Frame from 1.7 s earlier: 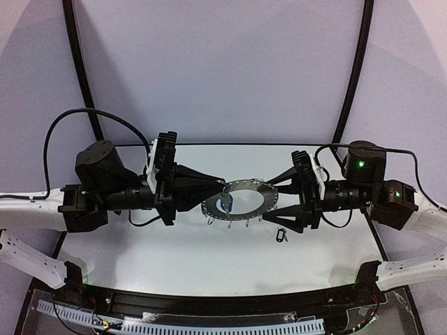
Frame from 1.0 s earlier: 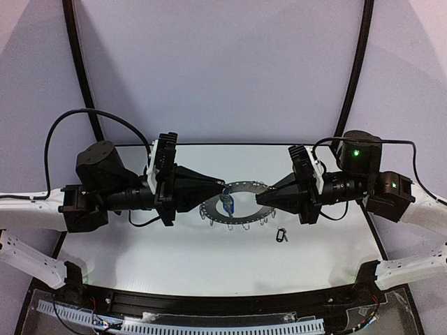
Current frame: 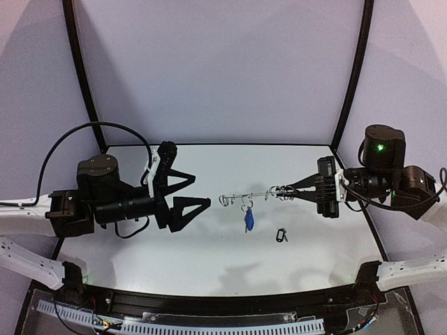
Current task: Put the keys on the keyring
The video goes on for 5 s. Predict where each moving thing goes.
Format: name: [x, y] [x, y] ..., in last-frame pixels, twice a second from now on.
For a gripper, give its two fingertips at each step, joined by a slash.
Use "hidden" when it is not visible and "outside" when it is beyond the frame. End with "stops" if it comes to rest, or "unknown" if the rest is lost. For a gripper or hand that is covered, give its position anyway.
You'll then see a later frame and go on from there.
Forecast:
metal ring plate with keyrings: [256, 195] [256, 196] [256, 198] [256, 198] [256, 198] [256, 198] [257, 197] [253, 194] [252, 190] [236, 182] [210, 185]
key with blue tag: [249, 220] [245, 222] [242, 224] [242, 225] [242, 224] [243, 223] [243, 224] [241, 220] [238, 214] [237, 211] hidden
left gripper: [196, 178]/[211, 202] [208, 189]/[217, 206] [221, 200]/[222, 209] [221, 199]/[219, 206] [221, 202]/[220, 208] [225, 206]/[224, 211] [224, 205]/[223, 210] [219, 201]/[218, 205] [218, 196]/[217, 200] [213, 183]/[213, 187] [207, 173]/[206, 177]
right gripper: [276, 188]/[276, 193] [275, 190]/[275, 195] [274, 191]/[274, 197] [274, 192]/[274, 198] [274, 192]/[274, 198] [274, 192]/[274, 197] [276, 190]/[276, 195] [273, 188]/[273, 193] [270, 185]/[270, 191] [268, 180]/[269, 196] [259, 170]/[260, 205]

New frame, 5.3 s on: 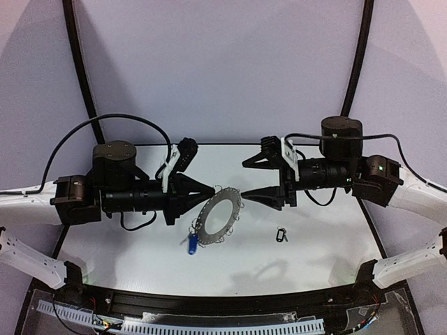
metal ring plate with keyrings: [219, 216] [221, 213] [223, 220] [222, 224] [222, 224] [224, 225] [224, 225] [221, 226] [210, 224] [214, 219] [209, 215]
key with blue tag: [191, 244] [199, 235] [200, 238] [196, 236] [195, 235] [197, 236] [197, 237] [194, 238] [185, 236] [189, 233] [185, 230]
left gripper: [214, 190]/[214, 193] [218, 195]/[217, 199] [222, 199]/[222, 203] [225, 201]/[224, 204] [224, 200]/[223, 203] [224, 202]/[224, 205] [224, 204]/[223, 207] [222, 205]/[222, 208] [215, 198]/[219, 206] [185, 159]/[211, 191] [203, 167]/[218, 196]
right gripper: [242, 164]/[241, 195] [234, 181]/[235, 201] [226, 194]/[228, 207] [224, 199]/[226, 207] [224, 200]/[227, 209] [228, 201]/[229, 211] [228, 202]/[230, 213] [225, 204]/[227, 212] [223, 204]/[224, 208] [226, 198]/[227, 202] [231, 187]/[231, 192]

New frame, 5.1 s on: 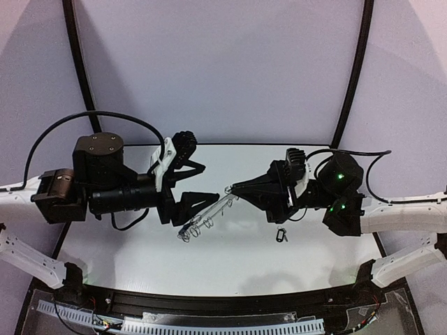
metal ring plate with keyrings: [208, 214] [208, 214] [213, 215] [213, 207] [224, 219] [220, 219] [207, 217] [209, 219] [224, 206] [228, 187] [243, 161]
key with blue tag: [184, 230] [187, 229] [198, 240] [209, 242] [224, 249] [230, 241] [222, 238] [224, 236] [233, 222] [240, 206] hidden
left gripper: [205, 167]/[219, 196] [214, 176]/[220, 193] [221, 182]/[225, 193] [226, 188]/[226, 191] [221, 191]/[220, 194] [218, 195]/[217, 198] [209, 199]/[207, 201] [208, 207]/[205, 210] [216, 192]/[213, 195] [214, 189]/[212, 192] [207, 207]/[205, 211]
right gripper: [231, 186]/[231, 191] [228, 185]/[228, 189] [227, 184]/[227, 189] [226, 182]/[227, 189] [237, 177]/[235, 205] [268, 164]/[255, 193] [272, 187]/[280, 202] [243, 194]/[239, 214] [224, 193]/[218, 209] [226, 179]/[224, 186] [240, 157]/[240, 160]

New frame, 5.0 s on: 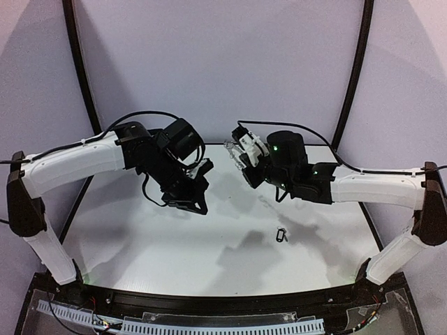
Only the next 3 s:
metal ring plate with keyrings: [244, 159] [235, 181] [235, 186] [244, 215] [243, 234] stops
key with blue tag: hidden [251, 206] [252, 207] hidden hidden [248, 246] [248, 246]
left gripper: [207, 211]/[205, 214] [206, 173]/[205, 176] [225, 174]/[224, 178] [181, 168]/[183, 186] [132, 167]/[138, 189] [99, 181]/[106, 200] [108, 177]/[114, 195]
right gripper: [240, 155]/[240, 158] [234, 177]/[234, 180] [233, 181]/[233, 185] [238, 213]/[238, 217] [254, 220]/[251, 239] [323, 186]/[324, 204] [318, 180]/[321, 198]

